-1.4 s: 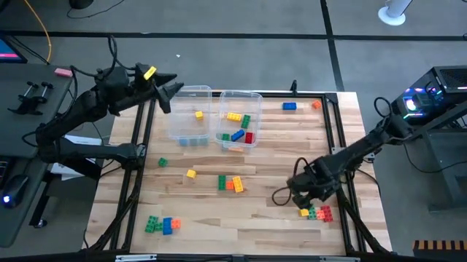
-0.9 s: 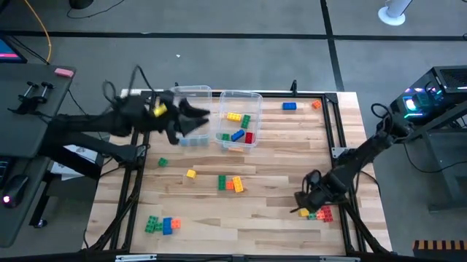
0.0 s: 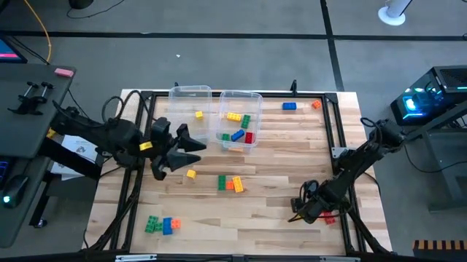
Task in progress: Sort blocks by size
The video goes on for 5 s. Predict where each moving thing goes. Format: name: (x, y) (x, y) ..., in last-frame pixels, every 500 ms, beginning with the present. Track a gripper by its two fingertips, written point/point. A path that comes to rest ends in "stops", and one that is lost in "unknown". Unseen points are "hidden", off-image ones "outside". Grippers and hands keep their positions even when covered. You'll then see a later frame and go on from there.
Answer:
long green block: hidden hidden hidden (266, 161) (252, 150) (239, 139) stops
robot's left gripper: (206, 147)/(201, 157) (197, 144)/(191, 155) (182, 144)/(172, 155) (182, 146)/(173, 157) (199, 170)/(193, 181) (213, 170)/(208, 181) (184, 210)/(184, 219) (161, 229)/(162, 239) (154, 217)/(152, 228) (150, 220)/(157, 225) (149, 215)/(157, 221)
robot's right gripper: (300, 210)/(316, 209) (305, 208)/(316, 208) (297, 199)/(304, 199) (243, 128)/(249, 126) (232, 120)/(241, 118) (239, 103)/(251, 98) (251, 119)/(264, 112) (252, 123)/(265, 115) stops

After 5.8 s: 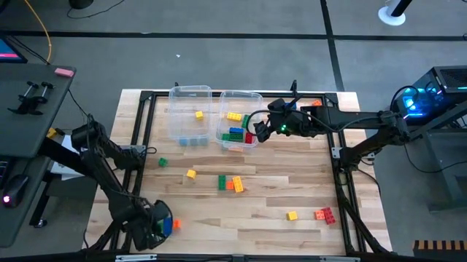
small green block: (159, 226) (159, 227) (162, 226) hidden hidden hidden hidden hidden (170, 225) stops
long blue block: (167, 226) (167, 226) (170, 226) (177, 226) stops
small orange block: (176, 223) (176, 223) (179, 223) (187, 224) stops
robot's left gripper: (153, 224)/(156, 231) (149, 225)/(149, 225) (156, 221)/(156, 221) (166, 209)/(166, 209) (167, 207)/(169, 209) (160, 203)/(169, 209) (165, 207)/(173, 216) (168, 201)/(175, 209) (183, 182)/(185, 185) (179, 109)/(185, 114) (196, 128)/(200, 138)
robot's right gripper: (254, 124)/(267, 116) (254, 124)/(267, 117) (254, 124)/(267, 117) (254, 124)/(267, 117) (254, 124)/(267, 117) (255, 125)/(268, 117) (255, 125)/(268, 117) (255, 125)/(268, 117) (254, 127)/(267, 120) (252, 123)/(265, 118) (250, 142)/(263, 135)

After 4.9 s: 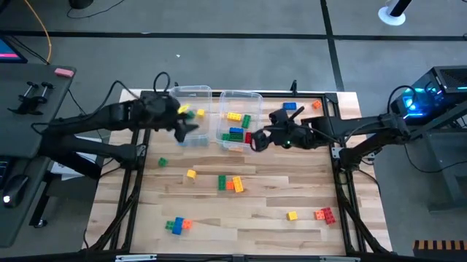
long yellow block: (238, 184) hidden hidden hidden hidden (205, 148) hidden hidden hidden hidden hidden
robot's left gripper: (191, 117)/(198, 126) (196, 163)/(195, 176) (193, 158)/(191, 169) (191, 158)/(189, 170) (187, 159)/(180, 170) (177, 144)/(169, 156) (183, 148)/(176, 160) (183, 147)/(176, 160) (182, 147)/(176, 160) (183, 147)/(176, 160) (182, 138)/(176, 149)
robot's right gripper: (250, 134)/(263, 128) (243, 200)/(256, 193) (233, 191)/(248, 185) (235, 186)/(248, 181) (246, 188)/(250, 184) (215, 163)/(220, 158) (205, 125)/(210, 122) (234, 118)/(240, 115) stops

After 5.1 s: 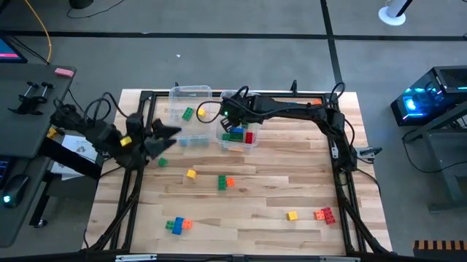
robot's left gripper: (181, 129)/(176, 139) (173, 80)/(175, 82) (186, 91)/(197, 93) (185, 102)/(195, 109) (188, 111)/(194, 115) (192, 109)/(195, 112) (191, 106)/(192, 110) (187, 111)/(187, 111) (192, 120)/(192, 120) (192, 113)/(192, 114) (191, 112)/(196, 120)
robot's right gripper: (235, 116)/(241, 112) (233, 113)/(238, 107) (233, 92)/(240, 87) (234, 77)/(242, 73) stops

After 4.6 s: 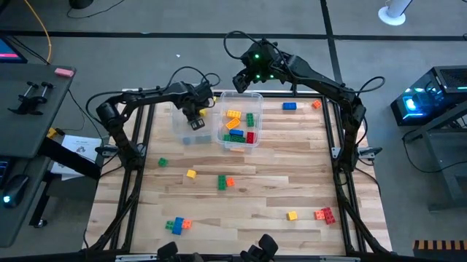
long green block: hidden (192, 119) (192, 120) (192, 120) (192, 120) (192, 115) (212, 92) (241, 111) (247, 123) (247, 131) (247, 137)
robot's left gripper: (192, 114)/(193, 117) (191, 112)/(196, 121) (191, 115)/(197, 124) (189, 115)/(196, 123) (191, 117)/(196, 122) (193, 113)/(195, 115) (209, 87)/(210, 89) (244, 110)/(245, 113) (228, 105)/(232, 115) (192, 162)/(189, 174) (196, 172)/(191, 183)
robot's right gripper: (234, 78)/(241, 73) (234, 78)/(241, 73) (234, 78)/(241, 73) (234, 78)/(241, 73) (234, 78)/(241, 73) (233, 78)/(240, 72) (235, 62)/(242, 55) (248, 56)/(255, 49) (249, 59)/(256, 51) (249, 60)/(256, 52) (251, 66)/(258, 57)

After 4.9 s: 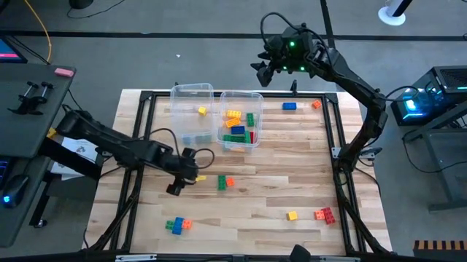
robot's left gripper: (196, 172)/(192, 183) (194, 170)/(191, 181) (195, 171)/(193, 178) (199, 147)/(199, 152) (180, 112)/(186, 118) (178, 123)/(185, 133) (155, 158)/(164, 165) (169, 156)/(175, 165) (161, 161)/(169, 168) (163, 164)/(164, 164) (189, 167)/(189, 167)
robot's right gripper: (251, 65)/(258, 57) (252, 68)/(258, 60) (252, 69)/(258, 60) (252, 69)/(258, 60) (251, 68)/(257, 59) (251, 68)/(257, 60) (244, 74)/(250, 66) stops

